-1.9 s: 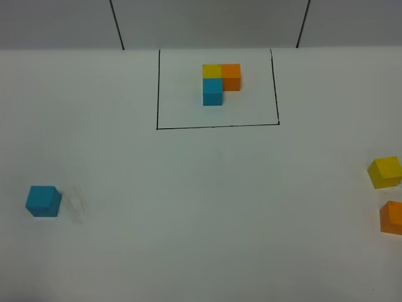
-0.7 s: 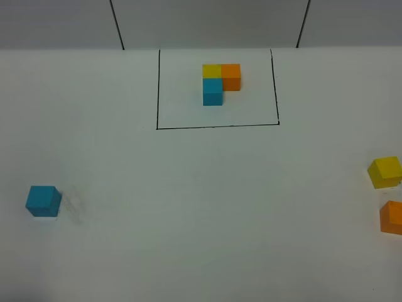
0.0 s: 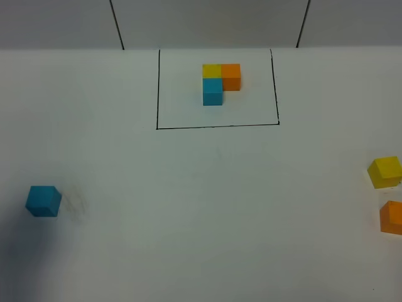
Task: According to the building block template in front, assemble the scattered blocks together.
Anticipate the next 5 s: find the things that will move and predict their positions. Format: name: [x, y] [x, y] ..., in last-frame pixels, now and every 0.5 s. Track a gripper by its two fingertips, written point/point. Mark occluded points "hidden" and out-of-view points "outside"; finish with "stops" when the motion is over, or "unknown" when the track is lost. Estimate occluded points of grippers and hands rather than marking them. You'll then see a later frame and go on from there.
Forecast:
blue cube: [43, 201] [43, 201] [43, 201] [44, 202] [44, 202] hidden hidden hidden hidden [220, 206] [220, 206]
left gripper: outside [44, 197]/[53, 175] [50, 197]/[59, 176] [47, 201]/[54, 185] [72, 204]/[78, 190] [139, 205]/[143, 188] [205, 206]/[208, 186] [222, 216]/[220, 196] [223, 218]/[220, 197] [203, 181]/[220, 167] [72, 133]/[104, 107]

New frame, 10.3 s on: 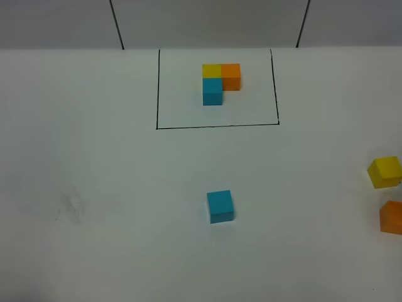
yellow cube: [385, 172] [385, 172] [385, 170] [384, 166] [383, 161] [329, 145] [258, 134] [223, 154] [217, 163] [216, 171] [216, 178]
right gripper: outside [371, 162]/[401, 151] [371, 164]/[399, 153] [372, 168]/[397, 156] [373, 172]/[395, 159] [317, 156]/[342, 149] [244, 143]/[273, 142] [209, 164]/[237, 162] [203, 174]/[231, 170] [203, 182]/[231, 178] [203, 189]/[231, 186]

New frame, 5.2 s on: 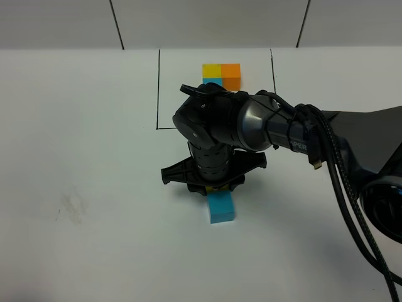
right gripper: [203, 192]/[231, 188] [204, 199]/[231, 194] [202, 200]/[233, 196] [196, 180]/[239, 165] [252, 115]/[296, 95] outside outside [401, 180]/[401, 182] [390, 191]/[401, 194] [376, 208]/[401, 210] [375, 219]/[401, 220]

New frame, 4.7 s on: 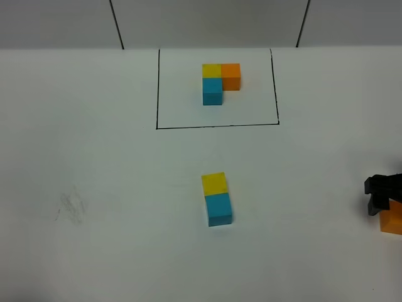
blue cube: [219, 209] [219, 209] [219, 209] [219, 209] [219, 209] [219, 209] [219, 209] [218, 210] [213, 210] stops
orange cube: [394, 218] [396, 218] [393, 213] [329, 172] [274, 169] [248, 172] [242, 181] [237, 185] [234, 190] stops
right gripper: [373, 213]/[401, 214] [377, 224]/[401, 224] [382, 223]/[401, 209] [331, 189]/[339, 165] [280, 182]/[278, 159] [255, 183]/[251, 161] [248, 192]/[244, 170] [243, 197]/[239, 174] [239, 203]/[236, 178] [237, 199]/[241, 177] [237, 189]/[250, 179]

